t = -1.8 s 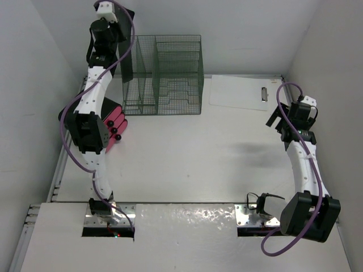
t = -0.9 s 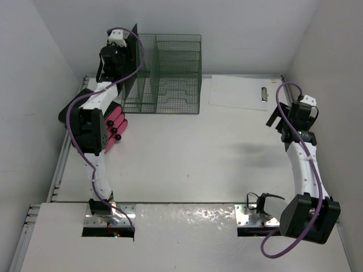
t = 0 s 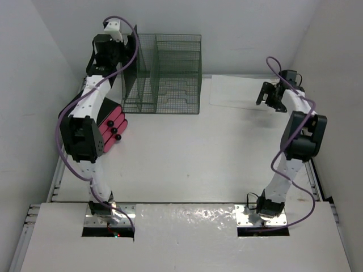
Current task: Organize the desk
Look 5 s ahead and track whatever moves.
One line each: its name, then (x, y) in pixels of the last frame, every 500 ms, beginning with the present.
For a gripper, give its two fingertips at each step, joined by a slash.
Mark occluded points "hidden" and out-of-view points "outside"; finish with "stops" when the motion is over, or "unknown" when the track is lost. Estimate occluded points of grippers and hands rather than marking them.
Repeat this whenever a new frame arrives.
white clipboard: (240, 93) (240, 93) (241, 91) (234, 114) (233, 119) (234, 118) (230, 124) (228, 125) (228, 126) (226, 122) (225, 112)
robot's left gripper: (115, 48)/(134, 49) (115, 55)/(134, 56) (112, 55)/(131, 57) (113, 54)/(133, 56) (119, 60)/(138, 64) (133, 62)/(150, 70) (201, 109)/(207, 130) (220, 140)/(218, 159) (227, 136)/(226, 147) (226, 138)/(226, 138) (233, 113)/(233, 113)
robot's right gripper: (259, 104)/(276, 110) (260, 100)/(271, 103) (265, 100)/(266, 101) (261, 121)/(263, 122) (259, 122)/(265, 123) (261, 123)/(262, 123) (258, 132)/(259, 132) (257, 130)/(259, 131) (257, 132)/(258, 132) (253, 125)/(264, 128) (282, 108)/(302, 115)

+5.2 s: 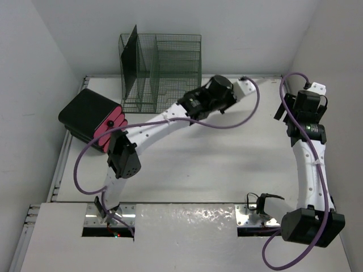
white clipboard: (225, 108) (201, 64) (164, 36) (149, 35) (135, 30) (133, 26) (142, 38) (143, 48) (146, 57) (146, 56) (143, 57)
robot's left gripper: (229, 98)/(229, 98) (209, 53)/(209, 53) (165, 13)/(165, 13) (151, 17)/(151, 17) (135, 8)/(135, 8) (122, 4)/(122, 4) (136, 22)/(136, 22) (141, 36)/(146, 38) (147, 42)/(147, 42) (145, 41)/(145, 41) (142, 41)/(142, 41)
robot's right gripper: (284, 112)/(305, 121) (282, 117)/(302, 125) (274, 116)/(293, 123) (269, 116)/(287, 122) (270, 115)/(287, 122) (271, 114)/(289, 121) (271, 114)/(289, 121) (270, 115)/(287, 121) (268, 118)/(286, 124) (266, 119)/(284, 125) (265, 119)/(282, 126)

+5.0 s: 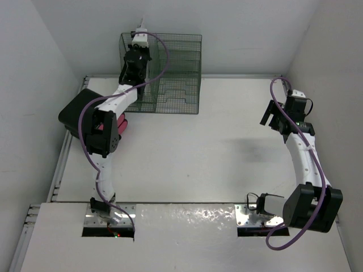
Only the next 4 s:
white clipboard: (143, 57) (140, 53) (145, 57) (152, 63) stops
robot's left gripper: (142, 41)/(142, 41) (139, 40)/(139, 40) (145, 49)/(148, 49) (142, 47)/(150, 48) (116, 23)/(138, 30) (133, 108)/(145, 123) (128, 148)/(136, 162) (130, 145)/(141, 157) (131, 144)/(142, 157)
robot's right gripper: (265, 119)/(282, 126) (264, 120)/(281, 126) (264, 121)/(281, 127) (263, 122)/(281, 128) (257, 126)/(276, 133) (253, 131)/(271, 138) (251, 138)/(268, 145) (249, 149)/(267, 155) (250, 146)/(268, 152)

